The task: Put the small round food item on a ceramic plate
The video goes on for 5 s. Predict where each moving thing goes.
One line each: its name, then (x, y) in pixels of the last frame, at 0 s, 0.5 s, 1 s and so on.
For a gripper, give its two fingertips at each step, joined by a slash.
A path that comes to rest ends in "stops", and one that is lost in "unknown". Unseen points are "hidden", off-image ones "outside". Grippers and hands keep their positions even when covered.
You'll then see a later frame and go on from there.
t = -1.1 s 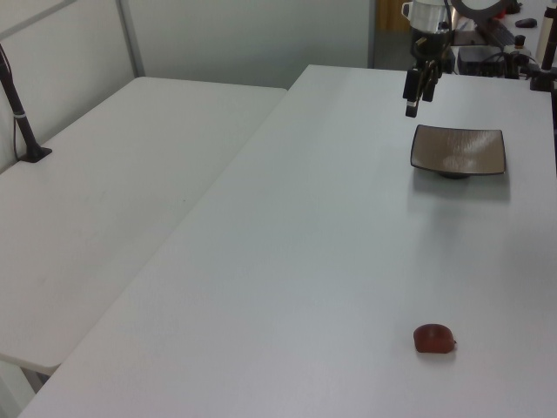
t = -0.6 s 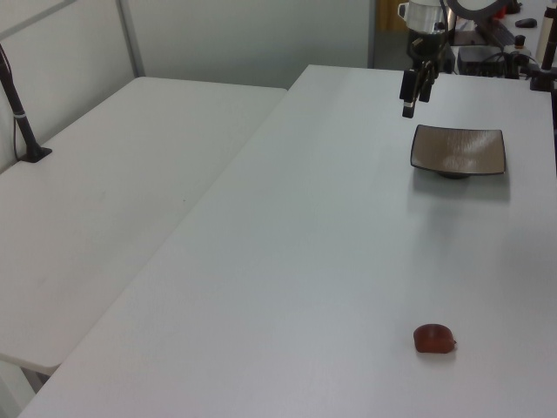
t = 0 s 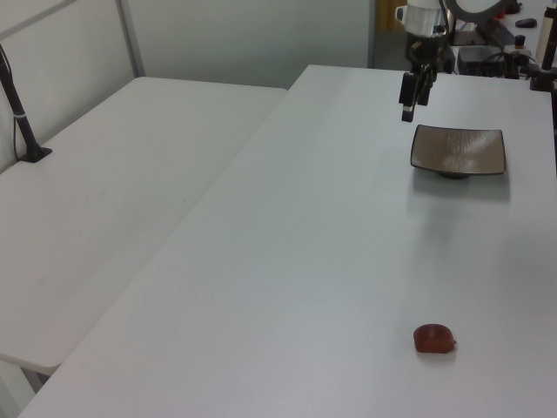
small reddish-brown food item: (434, 339) (434, 339) (434, 339) (434, 339) (434, 339) (434, 338) (431, 317) (428, 249) (413, 181) (431, 137) (450, 141)
gripper: (422, 107)/(408, 122) (402, 149)/(392, 168) (401, 212)/(396, 237) (414, 286)/(415, 319) (425, 316)/(432, 353) (427, 333)/(431, 351) (426, 328)/(427, 333) (425, 251)/(426, 256) (407, 182)/(407, 186) (426, 133)/(426, 137) (440, 127)/(444, 144)

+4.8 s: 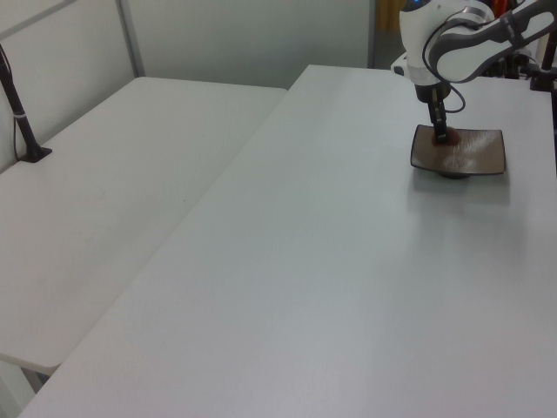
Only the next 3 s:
small reddish-brown food item: (446, 138) (456, 149) stops
gripper: (440, 130)/(442, 141) (439, 122)/(444, 145) (429, 119)/(426, 137) (419, 124)/(410, 140) (416, 135)/(406, 153) (418, 126)/(409, 146) (423, 114)/(414, 133)

